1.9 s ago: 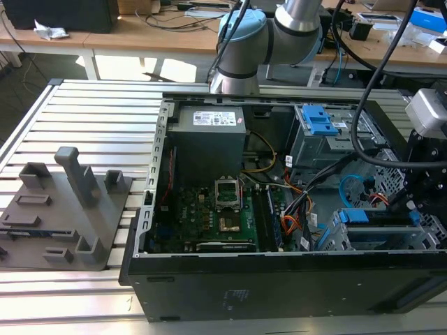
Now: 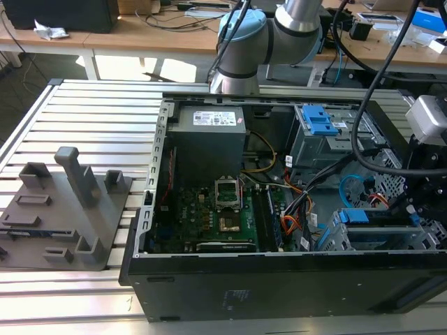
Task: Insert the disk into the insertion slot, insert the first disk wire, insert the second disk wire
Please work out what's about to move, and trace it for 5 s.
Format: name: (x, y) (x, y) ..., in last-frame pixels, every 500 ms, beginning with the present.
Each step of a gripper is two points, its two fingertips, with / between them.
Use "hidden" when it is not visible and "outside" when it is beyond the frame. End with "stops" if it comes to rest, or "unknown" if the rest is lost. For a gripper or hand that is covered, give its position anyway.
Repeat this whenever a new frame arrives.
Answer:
gripper: (395, 207)/(397, 211) (395, 207)/(397, 212) (397, 203)/(400, 211) (408, 191)/(411, 200) (411, 193)/(411, 193) (409, 192)/(409, 193) (398, 194)/(398, 194) (398, 194)/(398, 195) (398, 194)/(398, 195) (395, 190)/(400, 199) (394, 187)/(401, 201)

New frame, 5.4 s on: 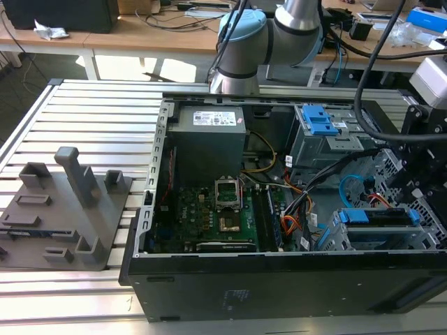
blue SATA data cable: (352, 188) (352, 188) (352, 188) (352, 188) (352, 188) (352, 188) (352, 189) (352, 192) (352, 194) (353, 198) (356, 202)
gripper: (393, 184)/(401, 197) (388, 174)/(395, 187) (371, 166)/(378, 178) (362, 170)/(369, 182) (360, 176)/(367, 188) (359, 177)/(367, 188) (362, 181)/(364, 185) (362, 181)/(364, 185) (366, 190)/(369, 194) (373, 204)/(376, 208) (378, 213)/(381, 217)

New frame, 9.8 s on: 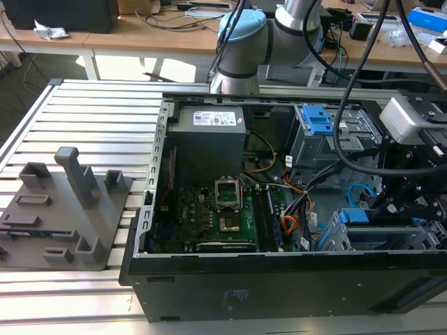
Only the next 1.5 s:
gripper: (376, 207)/(378, 211) (373, 203)/(380, 216) (378, 197)/(385, 210) (388, 193)/(390, 197)

